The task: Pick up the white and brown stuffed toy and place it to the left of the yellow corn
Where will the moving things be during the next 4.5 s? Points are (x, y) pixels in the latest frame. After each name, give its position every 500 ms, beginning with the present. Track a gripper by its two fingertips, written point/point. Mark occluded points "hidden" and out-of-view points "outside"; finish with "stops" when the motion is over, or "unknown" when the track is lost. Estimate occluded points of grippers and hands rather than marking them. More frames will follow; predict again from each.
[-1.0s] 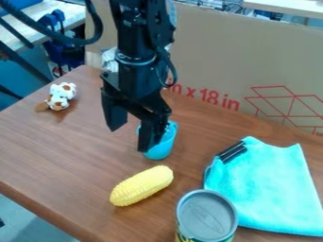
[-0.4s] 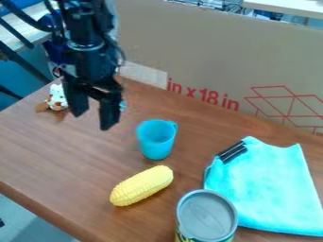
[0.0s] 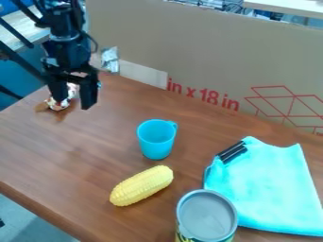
white and brown stuffed toy: (58, 98) (58, 98) (58, 98) (56, 97) (52, 97) (56, 103) (93, 133) (121, 159) (112, 166) (107, 180)
black robot gripper: (61, 100)/(87, 107) (49, 91)/(73, 98) (37, 91)/(60, 96) (37, 94)/(59, 99) (37, 100)/(56, 103) (44, 110)/(62, 114) (79, 139)/(99, 146) (106, 163)/(127, 173) (97, 169)/(119, 180) (89, 161)/(122, 173)

